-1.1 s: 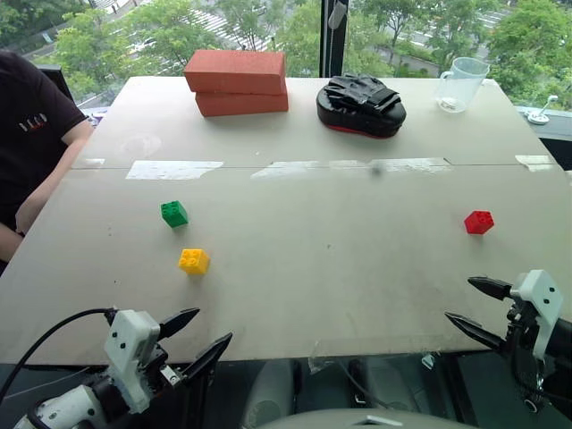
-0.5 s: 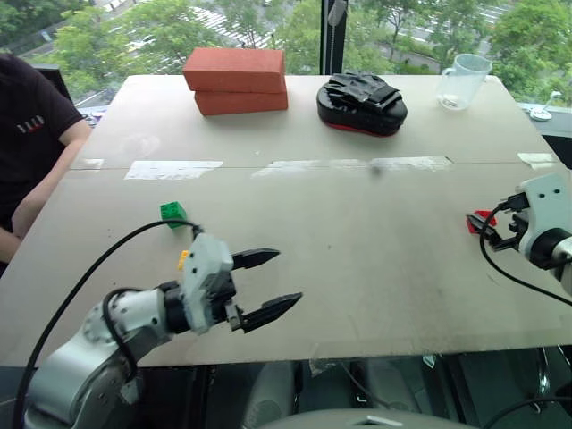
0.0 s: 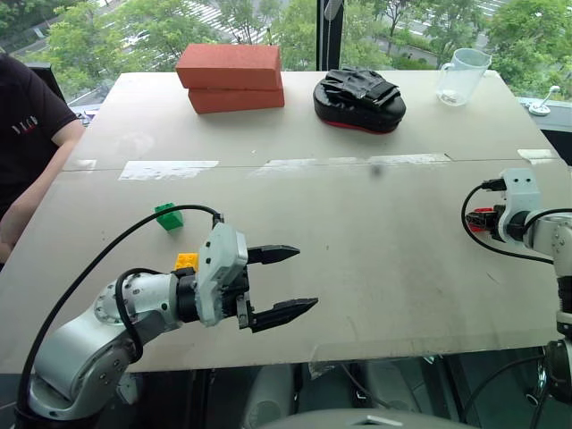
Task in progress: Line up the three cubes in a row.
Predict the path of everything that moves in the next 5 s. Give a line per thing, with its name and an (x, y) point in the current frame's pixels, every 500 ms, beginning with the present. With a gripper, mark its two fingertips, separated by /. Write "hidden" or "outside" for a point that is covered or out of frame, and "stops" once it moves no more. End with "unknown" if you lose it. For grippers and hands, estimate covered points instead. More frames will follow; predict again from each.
red cube: (481, 220) (389, 208) (368, 218) (363, 218) (364, 218) (367, 218) (368, 219) (370, 219) (370, 219) (368, 219) (364, 218)
green cube: (169, 216) (161, 221) (162, 220) (164, 219) (166, 217) (171, 214) (174, 205) (266, 197) (311, 212) stops
left gripper: (300, 251)/(318, 299) (291, 256)/(309, 302) (283, 257)/(304, 303) (281, 260)/(303, 306) (227, 235)/(249, 259) (159, 200)/(180, 196) (166, 199)/(189, 199) (269, 191)/(279, 204) (313, 203)/(319, 223) (303, 199)/(310, 221) (282, 189)/(291, 213)
right gripper: (475, 210)/(466, 216) (379, 199)/(376, 218) (357, 211)/(360, 230) (352, 208)/(358, 236) (349, 196)/(353, 241) (347, 184)/(348, 244) (360, 186)/(357, 246) (401, 202)/(384, 252) (430, 217)/(408, 261) stops

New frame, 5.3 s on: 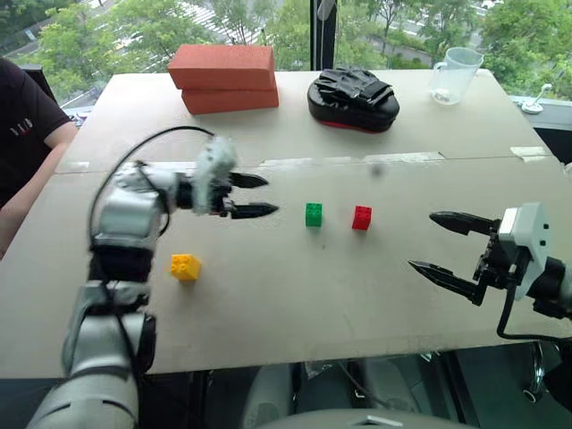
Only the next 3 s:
red cube: (362, 218) (369, 217) stops
green cube: (314, 214) (322, 213) stops
yellow cube: (185, 266) (196, 257) (202, 245) (210, 226) (247, 208) (264, 210) (273, 210)
left gripper: (269, 182)/(279, 208) (187, 236)/(222, 237) (187, 245)/(219, 243) (202, 222)/(226, 225) (248, 202)/(261, 215) (264, 201)/(273, 219) (274, 200)/(282, 221)
right gripper: (429, 215)/(408, 261) (399, 218)/(389, 267) (396, 223)/(389, 275) (399, 231)/(394, 286) (409, 228)/(399, 282) (419, 225)/(404, 274) (428, 222)/(408, 268)

